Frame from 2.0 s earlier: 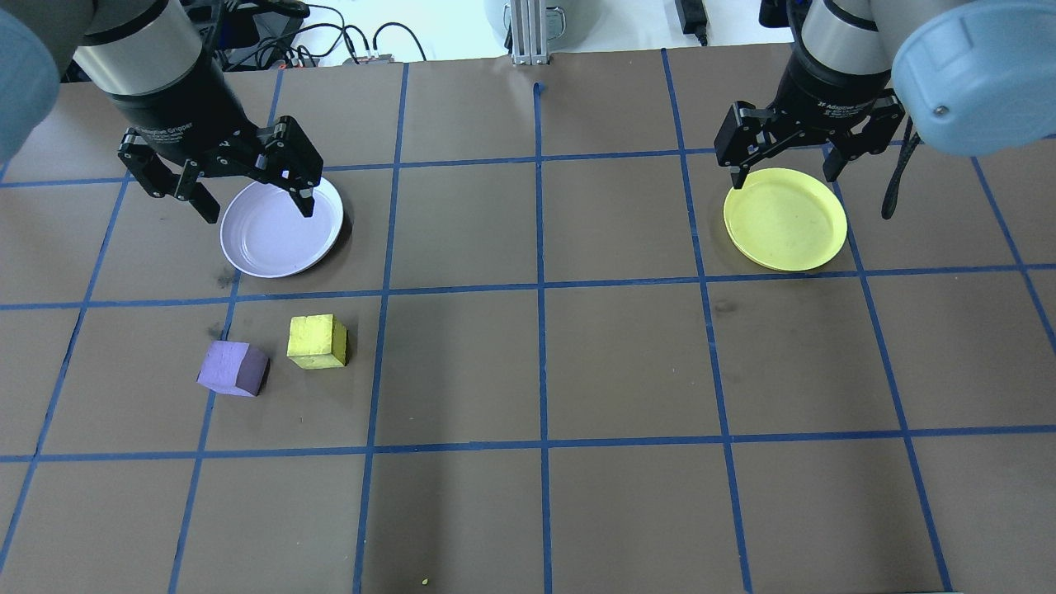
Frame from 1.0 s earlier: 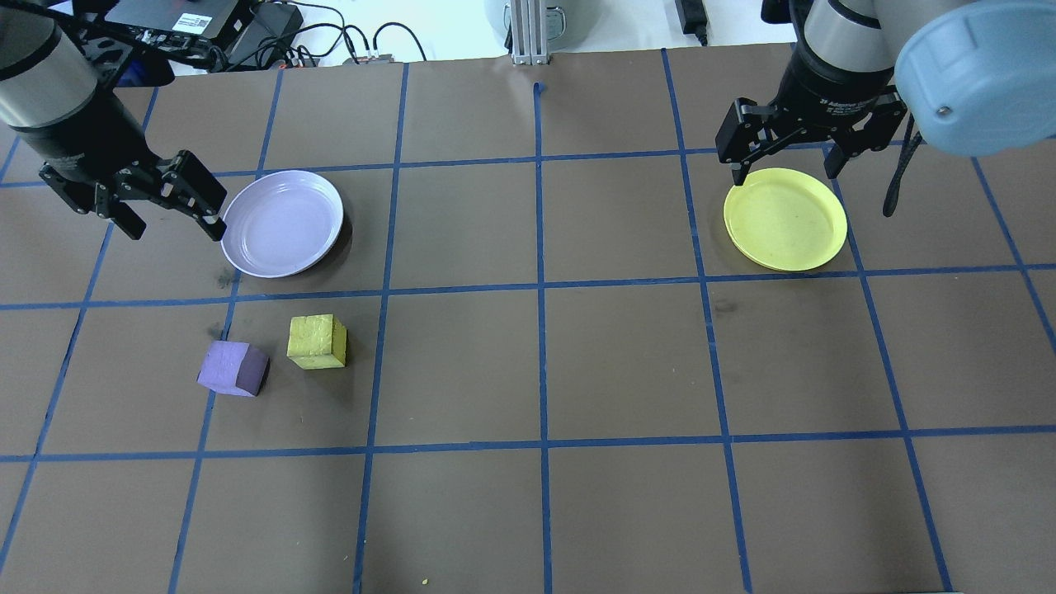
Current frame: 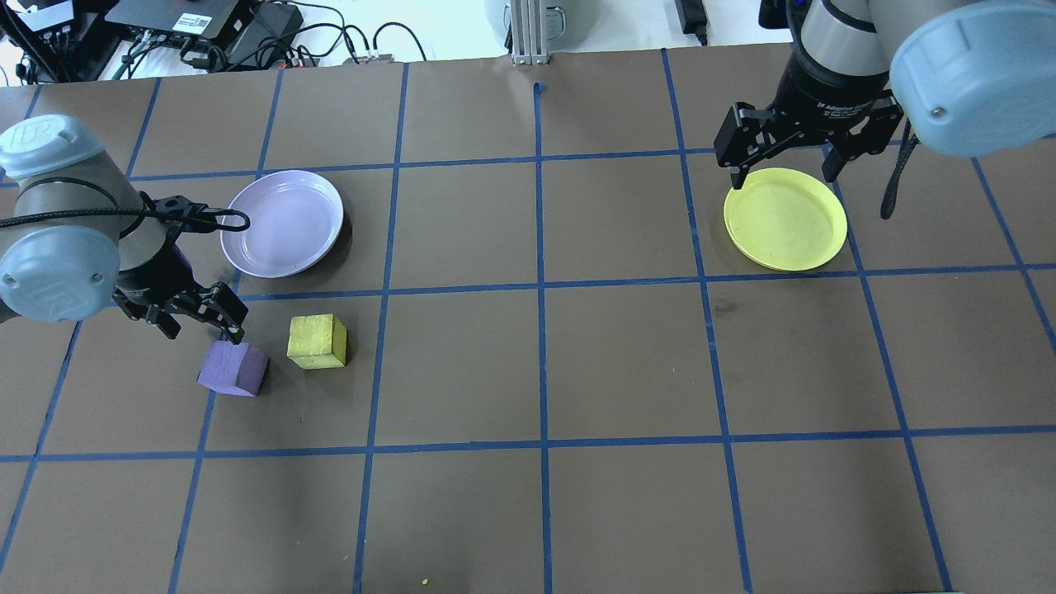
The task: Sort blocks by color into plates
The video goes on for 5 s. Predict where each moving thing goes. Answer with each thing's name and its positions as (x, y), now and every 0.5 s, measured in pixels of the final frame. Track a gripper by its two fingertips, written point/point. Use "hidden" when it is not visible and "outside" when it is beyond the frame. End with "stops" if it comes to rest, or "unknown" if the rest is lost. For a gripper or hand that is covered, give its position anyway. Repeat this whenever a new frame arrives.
purple block: (233, 368) (233, 368) (233, 368) (236, 371) (235, 377) (203, 333) (197, 271) (201, 228) (230, 224) (237, 226) (264, 222)
robot's left gripper: (176, 334)/(236, 339) (192, 347)/(249, 351) (207, 365)/(252, 368) (227, 370)/(235, 372) (226, 377)/(233, 378) (194, 333)/(202, 334) (183, 263)/(192, 264) (190, 223)/(199, 224) (220, 221)/(229, 221) (214, 220)/(247, 220) (215, 219)/(258, 217)

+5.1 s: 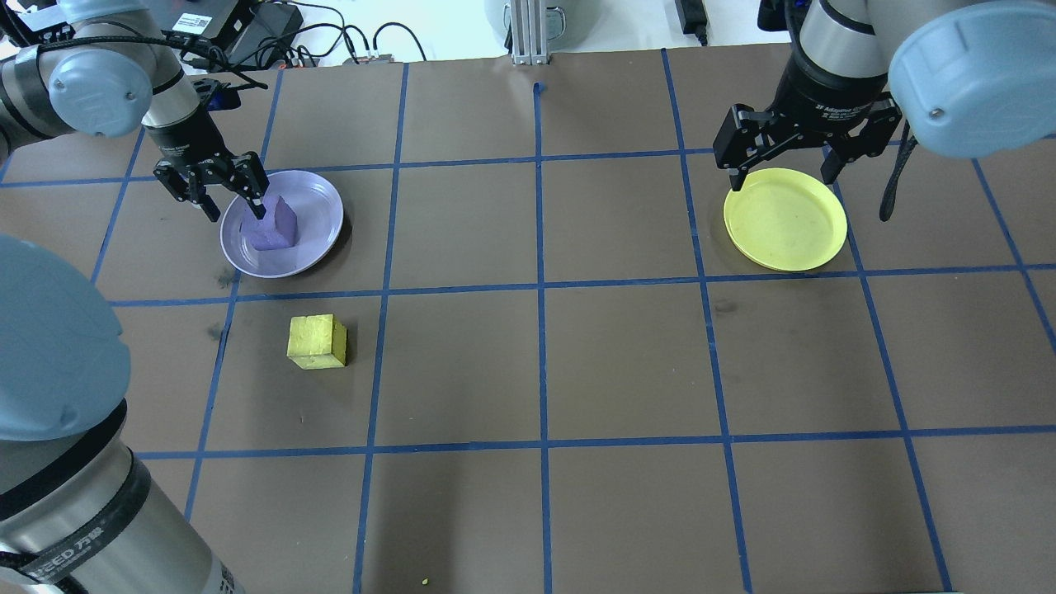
yellow block: (317, 342) (317, 342) (317, 342) (317, 342) (317, 342) (317, 342) (317, 342) (327, 346) (385, 347) (486, 333) (572, 336)
robot's left gripper: (216, 218)/(261, 215) (206, 192)/(262, 188) (232, 209)/(295, 201) (260, 281)/(320, 276) (272, 308)/(331, 303) (280, 326)/(338, 321) (303, 346)/(329, 344) (312, 346)/(323, 346) (373, 359)/(384, 358) (481, 335)/(493, 333) (567, 337)/(579, 334)

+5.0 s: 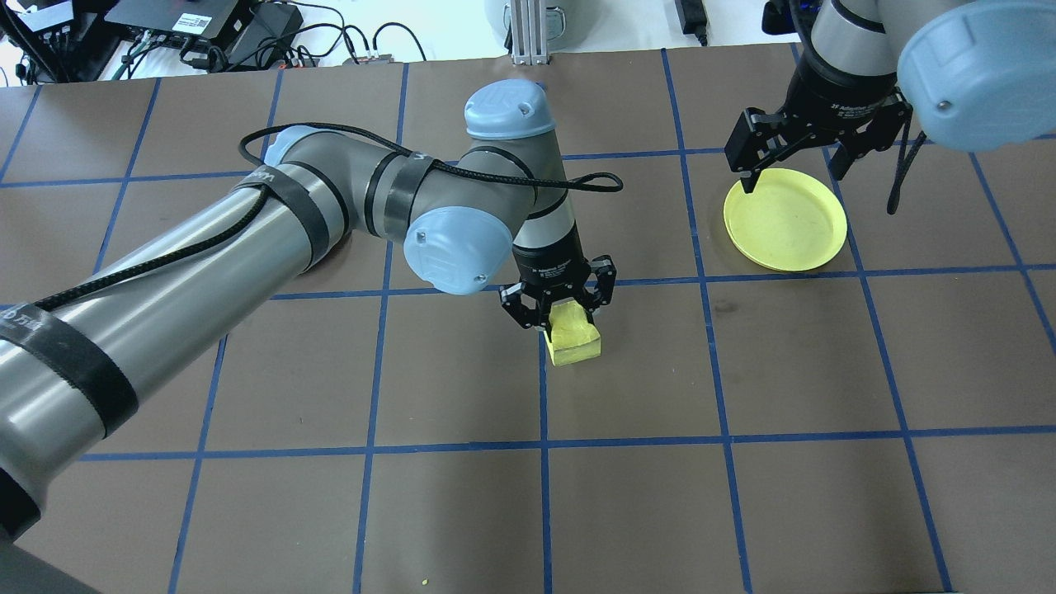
yellow block: (571, 335) (595, 344) (612, 346) (612, 347) (622, 348) stops
robot's left gripper: (565, 336)/(577, 333) (594, 346)/(605, 342) (592, 354)/(636, 339) (589, 350)/(643, 332) (569, 306)/(626, 291) (439, 238)/(502, 223) (294, 217)/(357, 210) (223, 192)/(303, 186) (237, 183)/(323, 181) (233, 179)/(319, 177) (228, 156)/(314, 154)
robot's right gripper: (748, 185)/(831, 175) (761, 182)/(844, 174) (762, 186)/(845, 177) (758, 189)/(841, 181) (760, 187)/(842, 179) (754, 188)/(834, 175) (677, 248)/(743, 218) (612, 317)/(667, 285) (603, 351)/(655, 321) (598, 357)/(648, 329) (600, 371)/(649, 343)

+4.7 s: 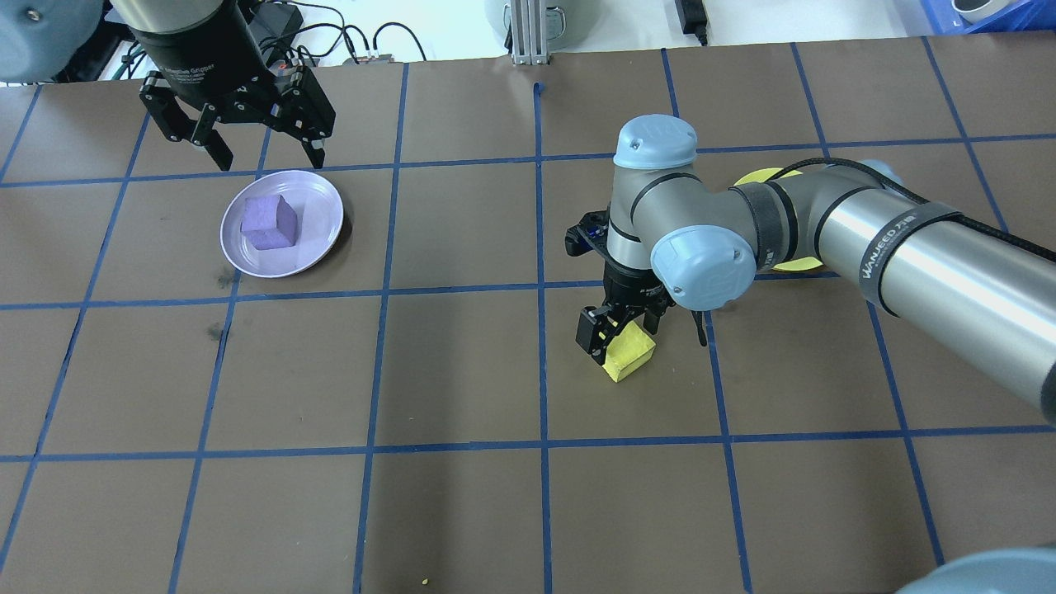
yellow block: (622, 348) (623, 351) (620, 351) (621, 330) (682, 263) (750, 202) (783, 189) (787, 193) (775, 201) stops
robot's left gripper: (232, 164)/(317, 162) (228, 152)/(313, 151) (220, 149)/(306, 149) (209, 148)/(296, 147) (195, 145)/(285, 144) (192, 144)/(283, 144) (192, 142)/(283, 142) (194, 143)/(284, 143) (185, 142)/(276, 144) stops
robot's right gripper: (598, 361)/(648, 333) (601, 377)/(649, 349) (622, 367)/(622, 367) (622, 351)/(622, 351) (664, 267)/(664, 267) (764, 213)/(764, 213) (784, 200)/(784, 200) (765, 212)/(815, 188) (767, 210)/(818, 186) (788, 182)/(853, 161) (813, 175)/(903, 179)

